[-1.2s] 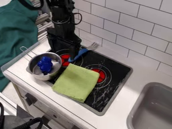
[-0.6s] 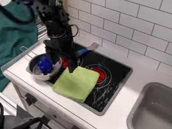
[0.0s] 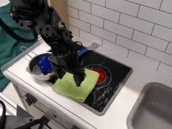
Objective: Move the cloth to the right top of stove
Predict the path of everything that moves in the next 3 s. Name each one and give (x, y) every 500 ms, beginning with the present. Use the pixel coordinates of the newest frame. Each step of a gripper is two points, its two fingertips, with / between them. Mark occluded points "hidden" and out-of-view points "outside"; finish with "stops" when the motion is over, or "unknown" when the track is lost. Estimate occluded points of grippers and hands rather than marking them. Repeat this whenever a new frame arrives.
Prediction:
green cloth: (76, 82) (76, 82) (77, 82) (96, 80) (108, 75) (109, 73) (109, 73)
black robot gripper: (60, 79)/(78, 86) (60, 81)/(77, 88) (61, 82)/(78, 89) (81, 78)/(98, 86) (92, 73)/(110, 80) (93, 65)/(111, 73) (94, 55)/(113, 63)

